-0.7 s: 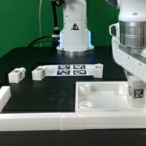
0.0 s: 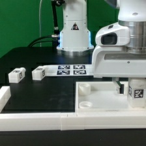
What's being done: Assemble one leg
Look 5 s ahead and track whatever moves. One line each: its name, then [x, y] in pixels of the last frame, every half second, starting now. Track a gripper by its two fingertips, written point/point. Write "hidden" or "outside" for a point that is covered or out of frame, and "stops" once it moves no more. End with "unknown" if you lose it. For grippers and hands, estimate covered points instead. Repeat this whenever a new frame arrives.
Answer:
gripper: [124, 93]/outside [124, 94]/outside [131, 94]/[143, 93] [129, 92]/[140, 95] [133, 91]/[140, 97] [131, 89]/outside [124, 91]/outside [123, 94]/outside [131, 94]/[143, 93] [130, 93]/[142, 95] [134, 91]/[142, 96]

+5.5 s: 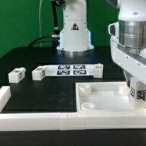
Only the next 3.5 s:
white table leg with tags: [139, 93] [139, 93] [139, 93] [138, 93] [138, 94] [133, 93] [128, 93] [125, 93]
white square tabletop: [112, 99] [112, 99] [112, 99] [112, 99] [111, 99] [108, 98] [104, 97] [102, 97]
gripper: [132, 89]/[145, 99] [125, 90]/outside [123, 94]/outside [128, 94]/[145, 92] [130, 93]/[144, 93] [123, 90]/[135, 95] [118, 89]/[135, 97] [115, 88]/[138, 99]

